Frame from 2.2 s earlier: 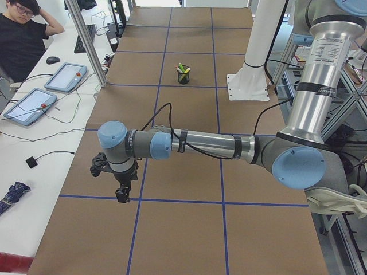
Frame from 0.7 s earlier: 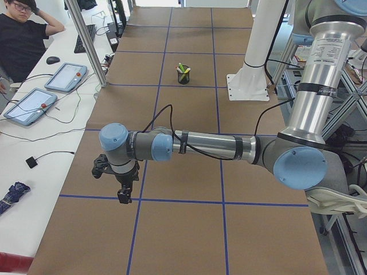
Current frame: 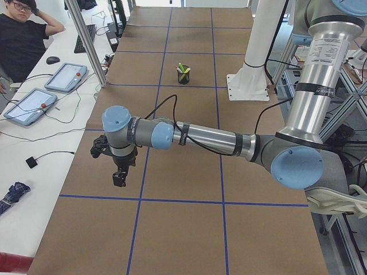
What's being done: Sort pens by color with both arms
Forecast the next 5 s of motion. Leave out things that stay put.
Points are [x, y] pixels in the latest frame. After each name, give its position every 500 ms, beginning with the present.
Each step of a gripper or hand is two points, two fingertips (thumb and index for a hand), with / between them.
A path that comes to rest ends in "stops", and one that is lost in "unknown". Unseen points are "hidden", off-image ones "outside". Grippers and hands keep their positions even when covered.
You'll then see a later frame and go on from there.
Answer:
robot's left gripper: [124, 186]/[133, 167] [122, 181]/[133, 163] [120, 177]/[131, 160] stops
robot's right gripper: [171, 4]/outside [169, 12]/[169, 8] [168, 26]/[170, 22] [180, 40]/[181, 35] [191, 48]/[191, 41] [193, 53]/[191, 45] [194, 58]/[190, 50] [196, 60]/[187, 51] [194, 64]/[187, 56] [192, 67]/[185, 59] [190, 69]/[185, 63]

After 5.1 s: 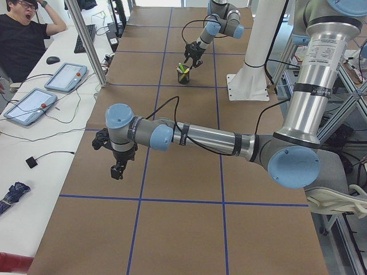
hand on the left: [4, 88]/[5, 93] [4, 88]/[5, 93] [4, 88]/[5, 93] [4, 88]/[5, 93] [4, 88]/[5, 93] [4, 88]/[5, 93] [4, 88]/[5, 93] [4, 88]/[5, 93] [4, 88]/[5, 93] [4, 83]/[5, 88] [3, 72]/[4, 76]

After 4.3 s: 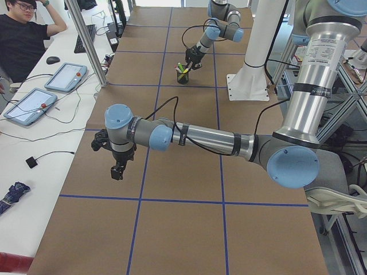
blue marker pen: [184, 73] [184, 72] [183, 70] [183, 69] [183, 64] [181, 61] [171, 59] [161, 56] [152, 55] [146, 60] [140, 64]
grabber stick with green handle: hidden hidden hidden hidden hidden [25, 13] [24, 20] [22, 25] [20, 26] [19, 25] [18, 23]
hand on the left: [4, 88]/[5, 93] [3, 77]/[4, 81] [3, 65]/[4, 69] [2, 53]/[4, 57] [16, 32]/[19, 31] [26, 17]/[29, 12] [22, 18]/[26, 15] [20, 18]/[27, 17] [22, 18]/[30, 17] [18, 20]/[25, 18] [14, 21]/[19, 19]
robot's right gripper: [189, 71]/[186, 68] [188, 70]/[186, 69] [188, 70]/[186, 68] [187, 66]/[185, 64] [186, 61]/[185, 59] [187, 55]/[186, 54] [181, 52]/[180, 50] [165, 51]/[165, 49] [153, 49]/[153, 47] [147, 55]/[147, 53] [143, 61]/[144, 59]

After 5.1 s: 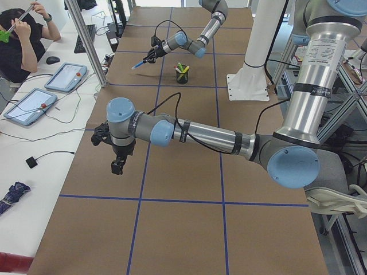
blue marker pen: [139, 65] [140, 66] [141, 68] [142, 70] [142, 72] [143, 73] stops
grabber stick with green handle: [17, 22] [15, 20] [13, 18] [11, 17] [10, 17] [9, 17] [8, 18] [8, 21] [9, 23] stops
hand on the left: [13, 22]/[18, 19] [10, 22]/[15, 19] [7, 21]/[12, 19] [5, 21]/[10, 19] [3, 21]/[8, 18] [2, 21]/[7, 18] [1, 21]/[6, 18] [1, 22]/[6, 19] stops
hand on the right: [34, 10]/[32, 4] [32, 8]/[29, 3] [29, 6]/[27, 1] [27, 5]/[25, 1] [26, 5]/[22, 1] [24, 5]/[20, 1] [23, 6]/[20, 2] [24, 7]/[21, 3] stops
robot's left gripper: [120, 172]/[130, 155] [120, 173]/[130, 156] [120, 173]/[129, 156] [120, 173]/[130, 156] [119, 172]/[129, 155] [116, 160]/[126, 144] [125, 135]/[132, 120] [139, 114]/[144, 101] [148, 91]/[151, 79] [155, 72]/[157, 62] [164, 68]/[165, 58]
robot's right gripper: [143, 61]/[143, 60] [144, 63]/[144, 62] [145, 65]/[145, 63] [146, 67]/[145, 63] [145, 64]/[144, 57] [137, 44]/[137, 38] [138, 25]/[141, 19] [149, 16]/[152, 10] [157, 17]/[160, 11] [159, 18]/[162, 13] [159, 19]/[162, 13]

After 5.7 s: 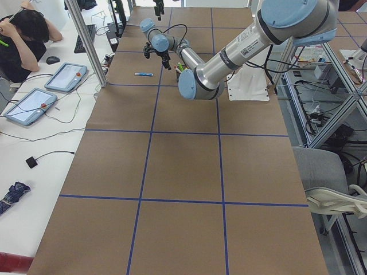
robot's left gripper: [170, 70]/[169, 60] [172, 70]/[172, 62] [173, 70]/[173, 65] [173, 70]/[173, 66] [173, 70]/[173, 66] [173, 70]/[173, 67] [173, 69]/[173, 67] [173, 65]/[173, 65] [173, 68]/[173, 62] [173, 71]/[173, 61] [174, 70]/[174, 65]

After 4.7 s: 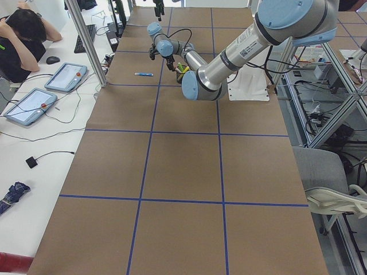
white marker with red cap: [181, 73] [181, 73] [181, 73] [180, 72] [177, 69] [174, 65] [164, 61] [152, 60] [140, 64] [133, 68] [131, 73]
robot's left gripper: [174, 71]/[174, 62] [175, 70]/[175, 66] [175, 69]/[175, 66] [175, 69]/[175, 67] [172, 66]/[172, 64] [168, 62]/[168, 60] [163, 55]/[163, 53] [147, 53]/[148, 50] [134, 55]/[135, 53] [137, 64]/[137, 62] [136, 69]/[136, 67]

